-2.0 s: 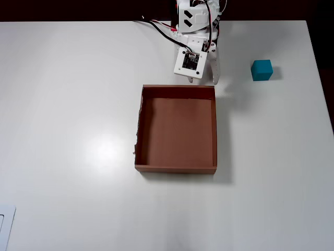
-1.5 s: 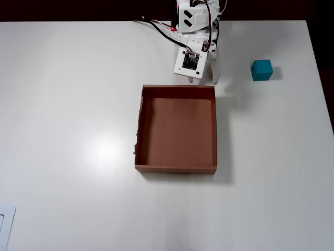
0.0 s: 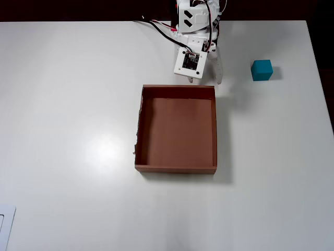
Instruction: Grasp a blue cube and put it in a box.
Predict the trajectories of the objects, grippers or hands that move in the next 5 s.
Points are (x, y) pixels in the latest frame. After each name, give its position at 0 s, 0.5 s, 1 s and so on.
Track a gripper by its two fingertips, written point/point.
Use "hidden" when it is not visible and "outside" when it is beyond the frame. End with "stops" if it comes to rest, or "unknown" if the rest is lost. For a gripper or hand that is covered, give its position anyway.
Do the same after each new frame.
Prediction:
gripper: (195, 79)/(205, 83) (199, 74)/(208, 78) (222, 49)/(237, 52) (241, 39)/(262, 44) (240, 54)/(260, 60) (246, 64)/(266, 70) (251, 71)/(270, 78) (254, 72)/(261, 75) (257, 71)/(260, 72) stops

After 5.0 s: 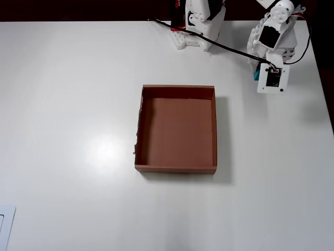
blue cube: (264, 70) hidden (217, 99) (202, 108) (189, 119) (185, 123) stops
gripper: (258, 70)/(260, 71) (262, 72)/(264, 73) (233, 89)/(234, 91) (198, 103)/(199, 105) (188, 114)/(188, 116) (184, 118)/(184, 120) (181, 117)/(182, 121) (181, 116)/(185, 131) (180, 102)/(185, 114) (181, 75)/(189, 83) (175, 69)/(183, 74)

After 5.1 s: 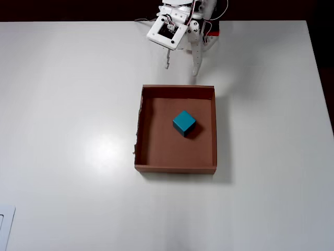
gripper: (172, 70)/(181, 75) (167, 87)/(175, 92) (173, 89)/(180, 93) (178, 87)/(184, 90) (183, 83)/(189, 86) (186, 80)/(192, 83) stops

